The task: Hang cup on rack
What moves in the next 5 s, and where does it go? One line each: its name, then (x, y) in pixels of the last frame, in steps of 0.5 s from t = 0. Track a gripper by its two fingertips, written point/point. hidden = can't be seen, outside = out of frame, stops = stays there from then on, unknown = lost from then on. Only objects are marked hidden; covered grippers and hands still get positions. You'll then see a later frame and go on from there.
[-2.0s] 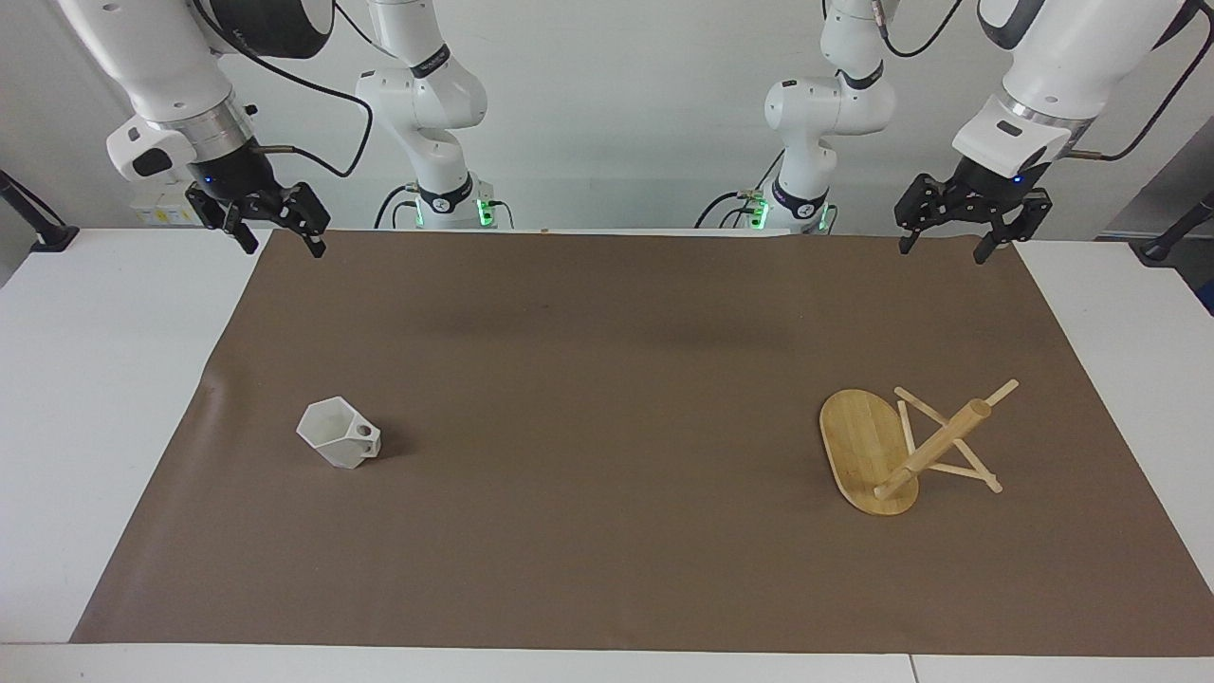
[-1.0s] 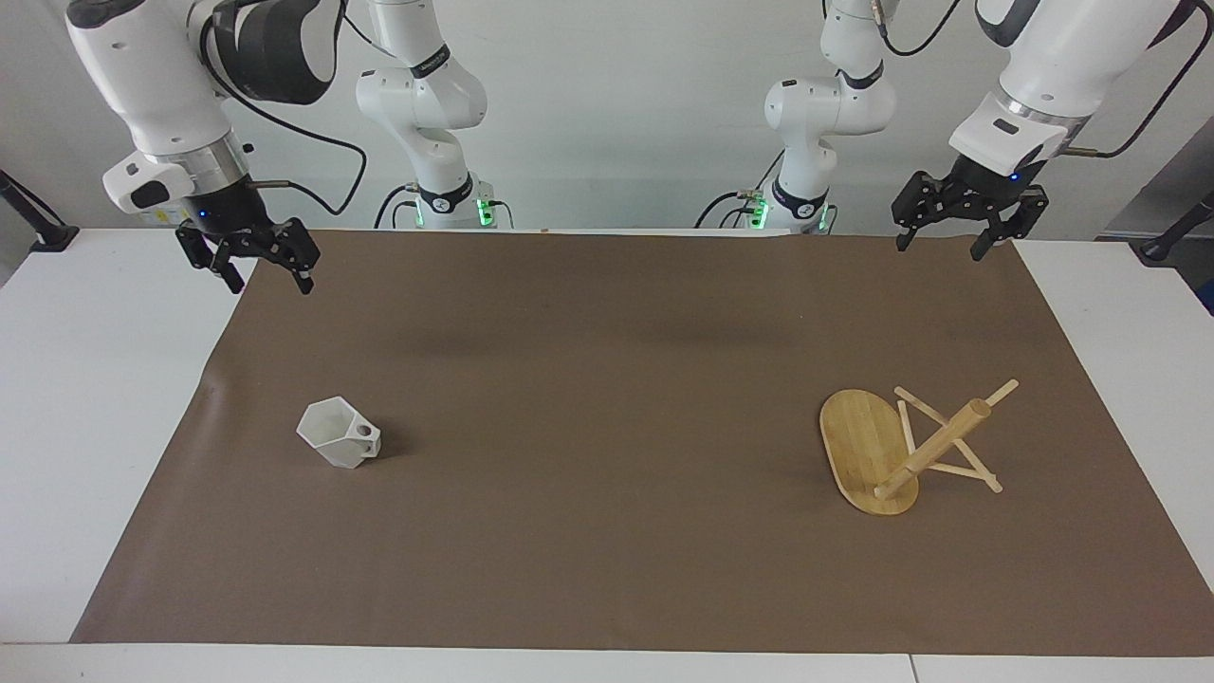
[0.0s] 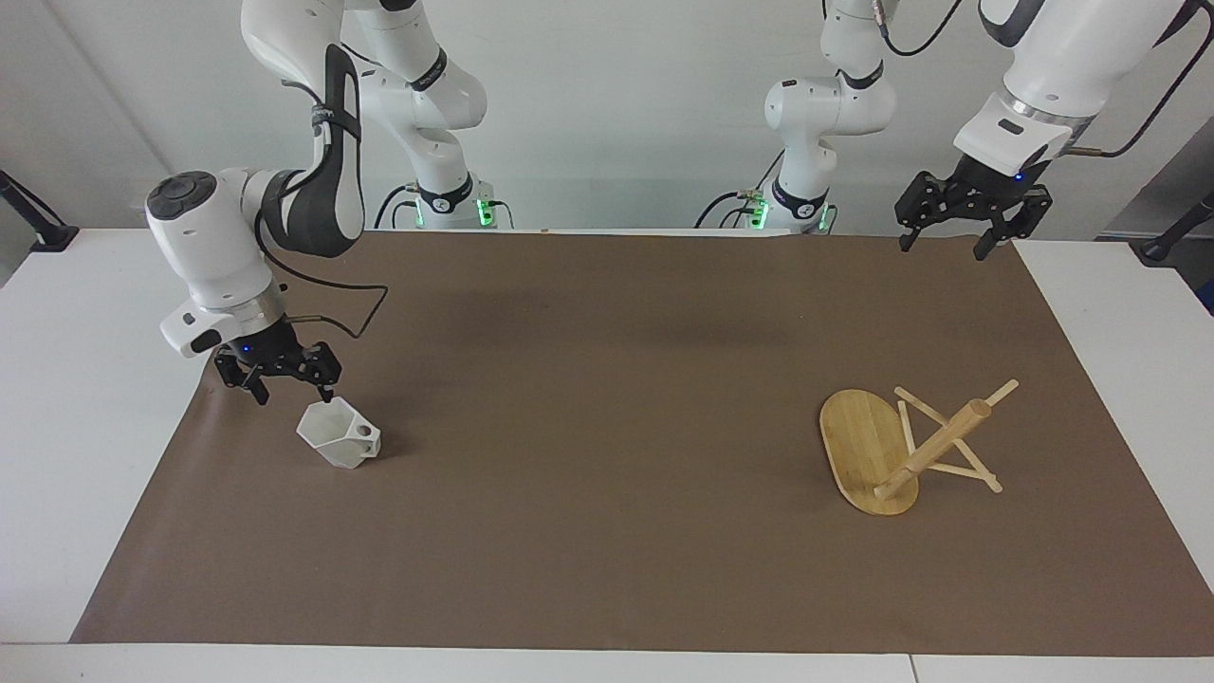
white hexagonal cup: (338, 433) (338, 433) (338, 433) (336, 427) (336, 427) (349, 394) (412, 344) (554, 281) (658, 249) (706, 232) (723, 239)
robot's left gripper: (908, 246)/(978, 253) (908, 246)/(978, 253) (910, 246)/(980, 253) (911, 246)/(981, 253) (911, 246)/(981, 253) (913, 246)/(982, 253) (913, 246)/(983, 253) (913, 246)/(983, 252) (916, 245)/(986, 251) (910, 246)/(975, 249) (890, 251)/(935, 238)
robot's right gripper: (267, 401)/(327, 399) (268, 420)/(327, 418) (268, 427)/(321, 426) (294, 432)/(310, 431) (304, 432)/(306, 432) (304, 403)/(307, 403) (371, 357)/(373, 356) (526, 295)/(528, 294) (633, 271)/(635, 269) (678, 256)/(680, 254) (690, 262)/(692, 260)

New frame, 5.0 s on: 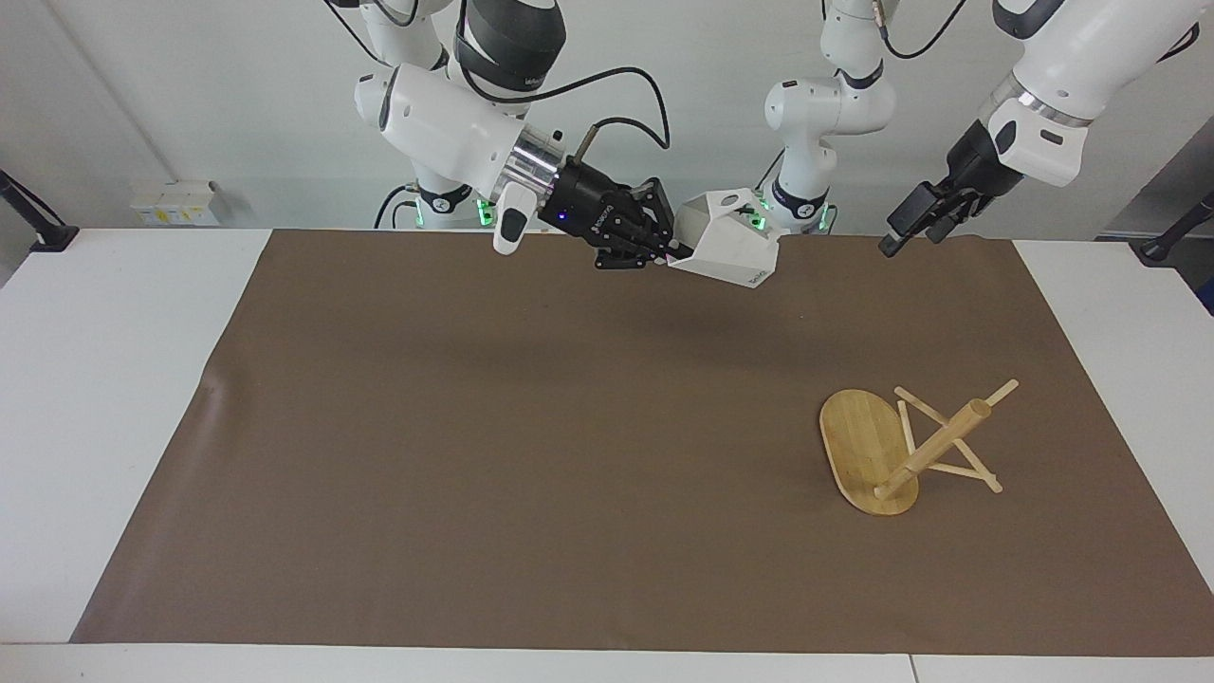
white hexagonal cup: (723, 239) (751, 241) (755, 241) (755, 241) (755, 242) (754, 243) stops
robot's left gripper: (890, 251)/(935, 238) (857, 263)/(886, 237) (844, 265)/(878, 244) (860, 247)/(917, 256) (831, 230)/(889, 271) (813, 225)/(858, 274) (831, 242)/(878, 290) (776, 235)/(812, 284) (757, 243)/(793, 292) (754, 254)/(791, 304) (749, 251)/(786, 301)
robot's right gripper: (690, 262)/(692, 260) (716, 264)/(718, 262) (721, 265)/(723, 263) (721, 264)/(723, 262) (721, 266)/(722, 264) (720, 266)/(722, 264) stops

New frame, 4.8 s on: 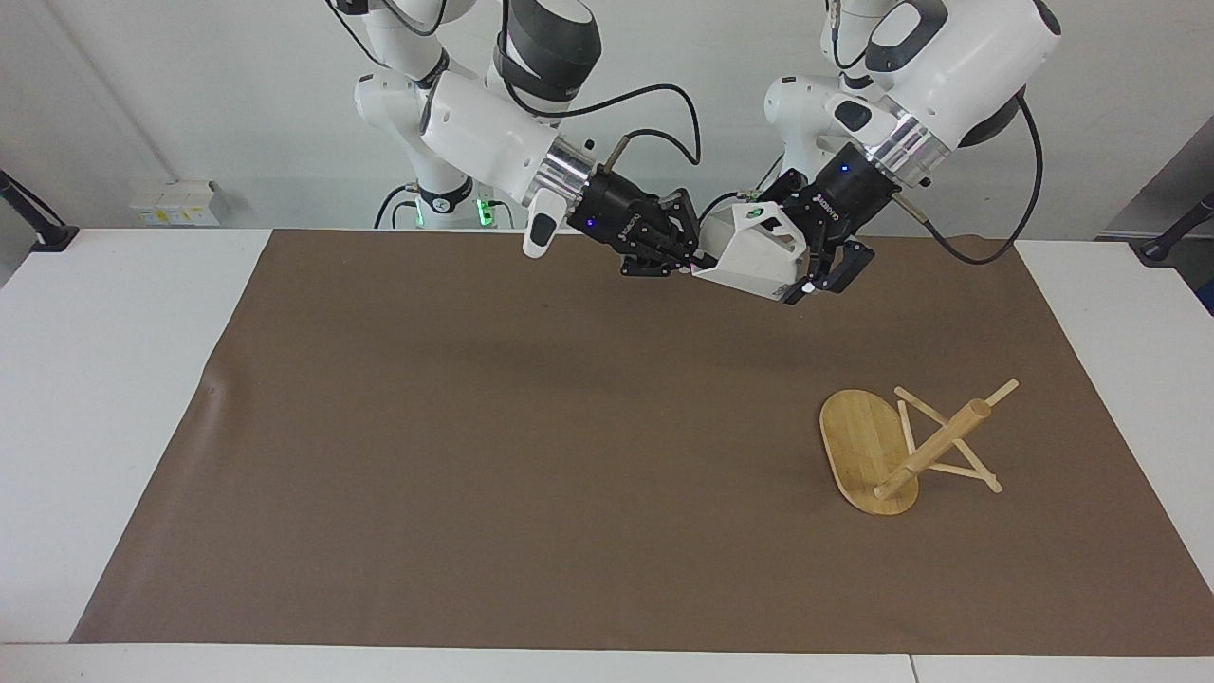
white hexagonal cup: (749, 250) (747, 249) (747, 249) (747, 249) (743, 250) (740, 247) (737, 254) (737, 259) (753, 279) (777, 307) (800, 330)
robot's left gripper: (749, 251)/(787, 301) (751, 260)/(779, 300) (750, 261)/(778, 300) (750, 261)/(778, 301) (745, 258)/(773, 298) (744, 257)/(770, 296) (746, 258)/(773, 297) (748, 259)/(775, 297) (764, 266)/(793, 304) (781, 301)/(817, 336) (802, 320)/(846, 347)
robot's right gripper: (715, 273)/(717, 271) (713, 272)/(715, 270) (713, 272)/(714, 270) (713, 273)/(714, 271) (709, 278)/(722, 264) (687, 288)/(731, 242) (637, 316)/(684, 275) (467, 351)/(520, 324) (309, 361)/(378, 356) (261, 338)/(332, 341) (273, 306)/(340, 309)

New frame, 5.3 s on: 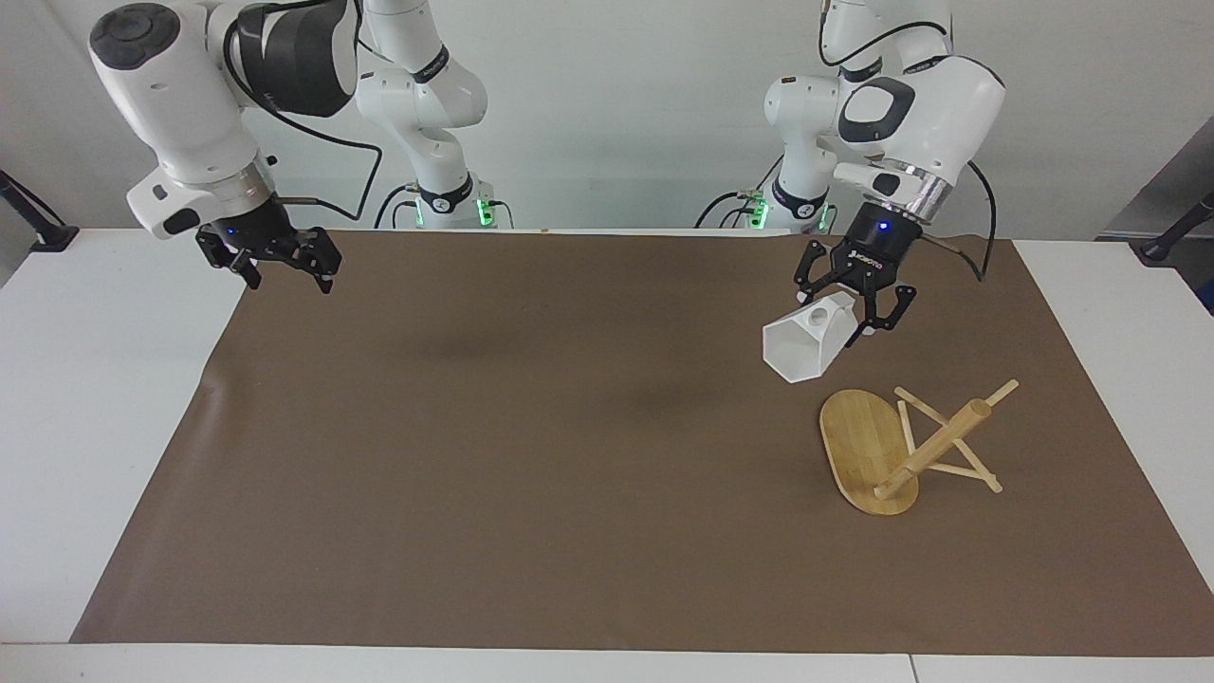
white hexagonal cup: (808, 338) (833, 359) (841, 389) (850, 401) (856, 404) (864, 407) (875, 409) (887, 412) (893, 414) (906, 415) (901, 426)
robot's left gripper: (802, 323)/(847, 347) (816, 341)/(863, 359) (819, 371)/(865, 385) (823, 384)/(868, 396) (828, 386)/(873, 397) (832, 388)/(876, 398) (841, 390)/(883, 399) (849, 394)/(889, 400) (853, 395)/(891, 401) (866, 396)/(903, 401) (865, 396)/(902, 401)
robot's right gripper: (258, 284)/(325, 288) (244, 235)/(313, 239) (258, 236)/(324, 239) (245, 250)/(310, 254) stops

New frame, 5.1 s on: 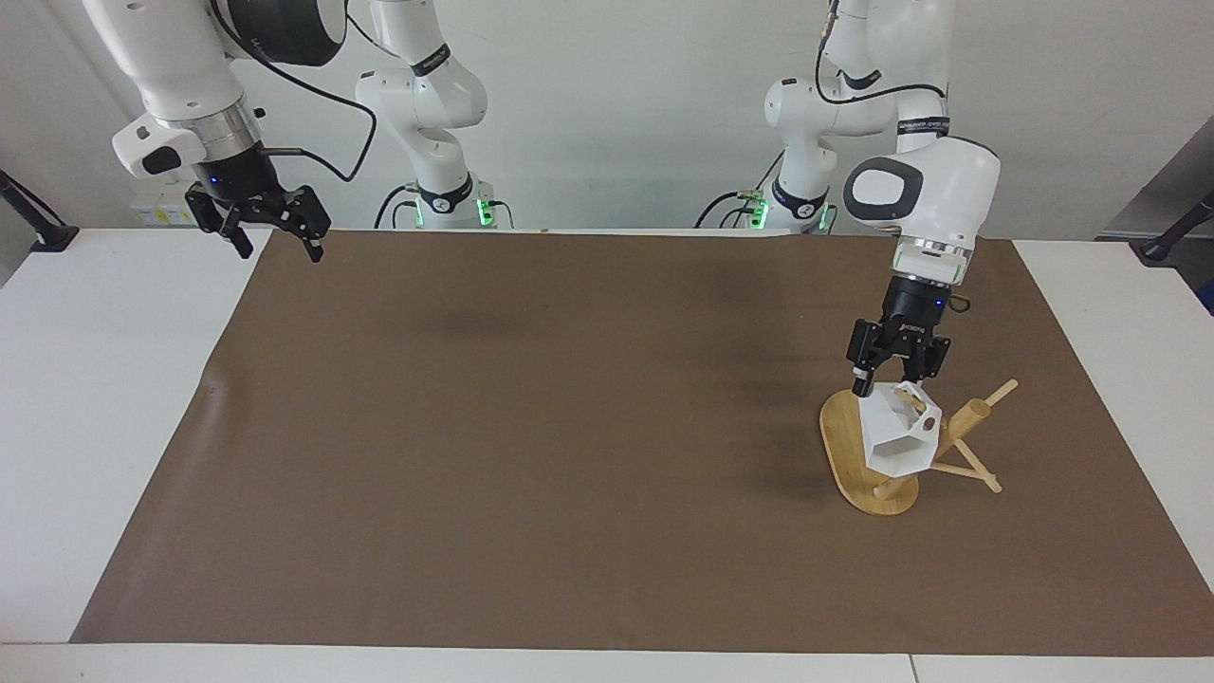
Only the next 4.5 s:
robot's left gripper: (865, 395)/(905, 401) (878, 392)/(926, 399) (906, 362)/(963, 375) (956, 298)/(1024, 307) (931, 252)/(1005, 258) (916, 222)/(988, 229) (927, 210)/(998, 217) (932, 209)/(1002, 216) (939, 206)/(1010, 212) (941, 205)/(1013, 211)

